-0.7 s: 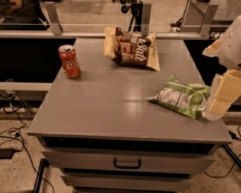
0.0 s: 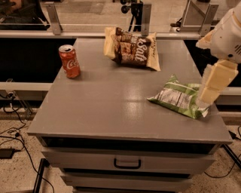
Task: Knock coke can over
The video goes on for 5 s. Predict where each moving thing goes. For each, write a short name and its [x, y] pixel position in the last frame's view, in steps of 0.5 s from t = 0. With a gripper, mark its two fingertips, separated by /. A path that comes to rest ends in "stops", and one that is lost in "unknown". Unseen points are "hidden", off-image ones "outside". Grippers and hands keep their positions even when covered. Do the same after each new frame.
robot gripper: [201, 104]/[197, 45] [173, 83]/[172, 28] [139, 67]/[140, 20] [125, 66]/[126, 22] [114, 63]/[116, 18] [104, 58]/[108, 14] [93, 55]/[99, 12] [82, 57]/[92, 19] [74, 61]/[86, 25] [69, 66]/[82, 31] [69, 69]/[82, 37]

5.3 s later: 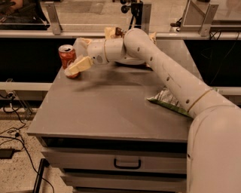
red coke can: [69, 62] [69, 62] [69, 63] [71, 60] [81, 57] [94, 54] [102, 49] [103, 53] [107, 67] [108, 73] [110, 77]
robot gripper: [66, 73]/[78, 40] [63, 72]/[73, 45] [61, 68]/[69, 51] [64, 66]/[72, 48] [74, 64]/[82, 45] [88, 62]/[94, 41] [96, 58]/[101, 41] [99, 63]/[103, 46] [104, 76]/[106, 59] [105, 83]/[107, 65] [107, 87]/[109, 69]

